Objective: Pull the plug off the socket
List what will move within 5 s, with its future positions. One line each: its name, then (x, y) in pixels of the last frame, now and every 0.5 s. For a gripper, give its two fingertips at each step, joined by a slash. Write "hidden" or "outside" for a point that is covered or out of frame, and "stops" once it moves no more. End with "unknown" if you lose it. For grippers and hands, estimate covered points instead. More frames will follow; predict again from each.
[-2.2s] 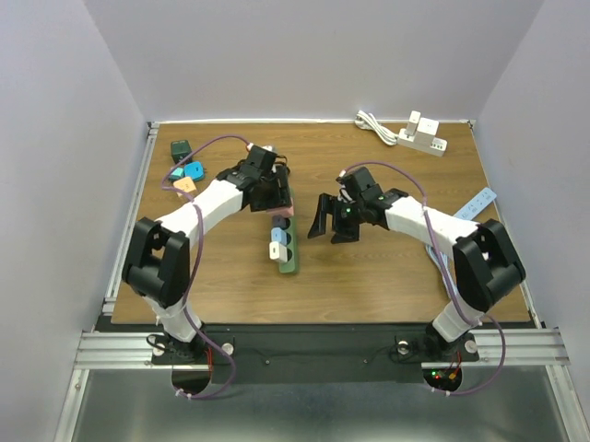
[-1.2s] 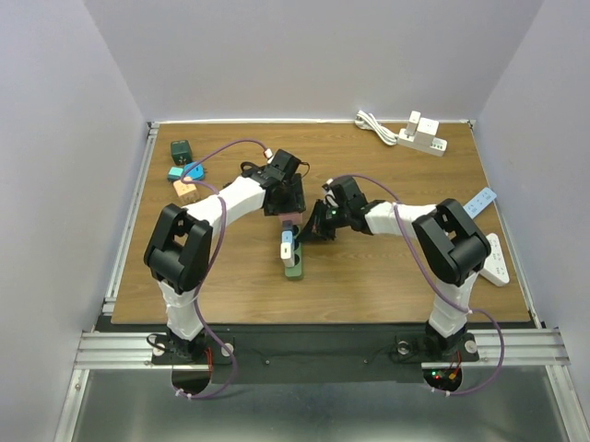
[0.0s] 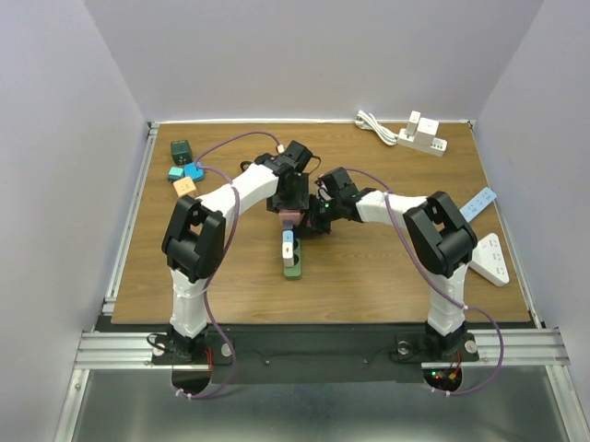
pink cube adapter: (290, 215) (288, 215) (286, 206) (287, 188) (219, 161) (201, 157) (210, 158) (211, 161) (217, 169) stops
robot's left gripper: (280, 211)/(302, 211) (278, 211)/(300, 211) (268, 213)/(290, 209) (283, 183)/(306, 182) (199, 156)/(220, 147) (192, 152)/(210, 143) (200, 160)/(217, 150) (192, 163)/(214, 148) (222, 159)/(248, 147) (272, 206)/(272, 206) (282, 208)/(282, 208)

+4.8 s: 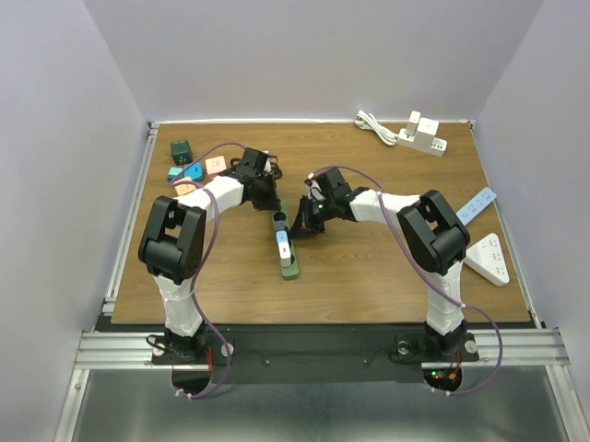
white plug: (285, 254) (285, 254) (285, 254) (285, 254) (286, 254) (289, 254) (296, 252) (296, 252) (296, 252) (298, 251) (303, 249)
robot's left gripper: (280, 207)/(280, 207) (280, 215)/(280, 215) (279, 217)/(279, 217) (281, 217)/(281, 217) (284, 218)/(284, 218) (279, 216)/(279, 216) (285, 222)/(285, 222) (295, 233)/(295, 233) (299, 235)/(299, 235) (297, 233)/(297, 233) (298, 230)/(298, 230)
robot's right gripper: (291, 240)/(291, 240) (311, 244)/(316, 245) (295, 243)/(314, 239) (283, 252)/(305, 245) (285, 254)/(292, 252) (288, 253)/(296, 250) (294, 252)/(302, 248) (293, 251)/(302, 247) (294, 250)/(303, 247) (297, 250)/(306, 247) (301, 246)/(310, 242)

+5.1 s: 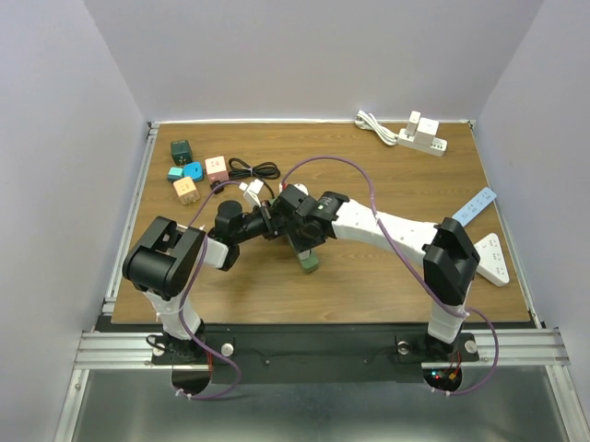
white plug: (303, 249) (302, 250) (302, 250) (304, 244) (308, 223) hidden (334, 194) (330, 190) (319, 189) (316, 181) (315, 187)
robot's left gripper: (298, 229)/(298, 229) (298, 230)/(298, 230) (300, 230)/(300, 230) (302, 230)/(302, 230) (306, 230)/(306, 230) (306, 227)/(306, 227) (298, 218)/(312, 213) (305, 207)/(316, 198) (304, 204)/(308, 190) (306, 198)/(308, 185) (306, 191)/(306, 176)
robot's right gripper: (301, 245)/(309, 242) (293, 253)/(305, 247) (294, 251)/(301, 247) (299, 247)/(307, 243) (308, 221)/(317, 217) (330, 207)/(341, 206) (332, 189)/(341, 191) (323, 184)/(328, 190) (318, 184)/(320, 191) (318, 177)/(318, 184) (316, 183)/(317, 190)

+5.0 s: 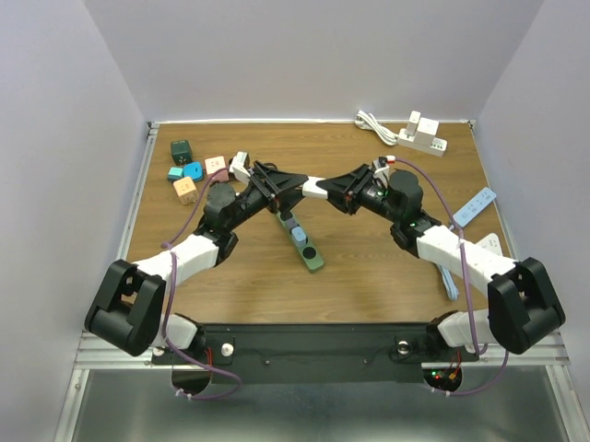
green power strip: (298, 235) (298, 235) (298, 235) (298, 235) (298, 235) (298, 235) (298, 235) (298, 235) (298, 235) (302, 234) (326, 248)
white plug: (315, 188) (313, 188) (298, 185) (211, 177) (178, 173) (172, 174) (169, 183) hidden hidden (166, 184) (166, 184)
light blue plug: (299, 236) (299, 236) (299, 236) (299, 236) (299, 236) (299, 236) (299, 236) (299, 236) (299, 236) (304, 237) (327, 249)
robot's left gripper: (306, 191)/(306, 176) (308, 191)/(309, 185) (291, 187)/(292, 180) (201, 181)/(203, 173) (168, 175)/(171, 167) (160, 179)/(166, 169) (162, 188)/(173, 169) (177, 179)/(194, 159) (218, 211)/(237, 196) (228, 216)/(247, 202) (288, 233)/(298, 229)
robot's right gripper: (316, 183)/(317, 190) (314, 185)/(314, 191) (311, 176)/(313, 198) (315, 175)/(323, 196) (312, 197)/(328, 212) (315, 209)/(335, 221) (311, 211)/(333, 220) (297, 227)/(323, 224) (286, 238)/(308, 229) (299, 237)/(307, 234) (330, 250)/(340, 248)

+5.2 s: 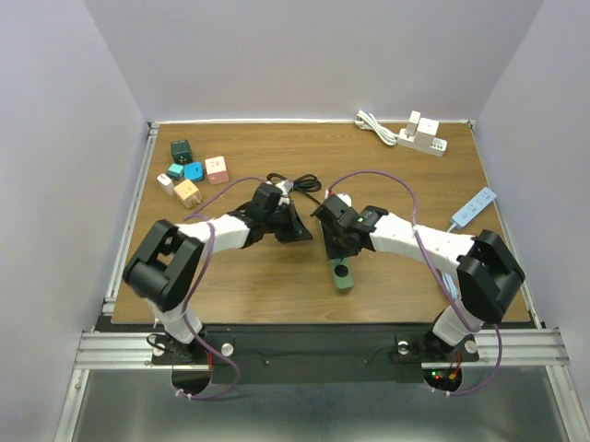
light blue plug: (336, 254) (338, 256) (338, 255) (339, 258) (340, 258) (339, 257) (338, 255) (337, 253) (334, 254) (337, 247) (337, 268)
dark grey plug: hidden hidden hidden hidden hidden hidden hidden hidden hidden (326, 238) (327, 252)
robot's left gripper: (311, 235)/(311, 235) (332, 233)/(332, 233) (334, 233)/(334, 233) (334, 224)/(334, 224) (335, 230)/(335, 230) (335, 226)/(335, 226) (334, 225)/(334, 225) (334, 224)/(334, 224) (333, 223)/(333, 223) (324, 225)/(324, 225) (309, 223)/(309, 223)
robot's right gripper: (332, 254)/(341, 252) (333, 258)/(342, 257) (334, 253)/(344, 251) (336, 249)/(346, 248) (334, 260)/(343, 258) (337, 252)/(347, 250) (330, 251)/(339, 248) (334, 251)/(343, 249) (330, 246)/(340, 243) (329, 237)/(339, 235) (332, 265)/(342, 263)

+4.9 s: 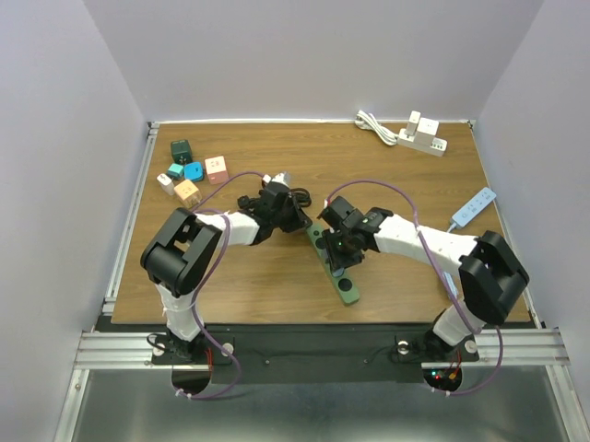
green power strip: (332, 263) (337, 246) stops
light blue plug: (337, 268) hidden hidden (320, 236) (268, 233) (255, 227) hidden hidden hidden hidden hidden
dark grey plug: (326, 254) (334, 235) stops
robot's left gripper: (310, 223)/(310, 223) (308, 230)/(308, 230) (307, 226)/(307, 226) (271, 217)/(271, 217) (249, 229)/(249, 229) (252, 231)/(252, 231) (297, 231)/(297, 231) (321, 225)/(337, 224) (314, 227)/(335, 232) (322, 234)/(342, 241) (324, 236)/(337, 241)
robot's right gripper: (333, 266)/(342, 263) (339, 238)/(349, 237) (338, 231)/(348, 231) (312, 233)/(321, 232) (257, 236)/(270, 235) (262, 227)/(288, 226) (332, 225)/(332, 225) (352, 258)/(352, 258) (349, 266)/(349, 266) stops

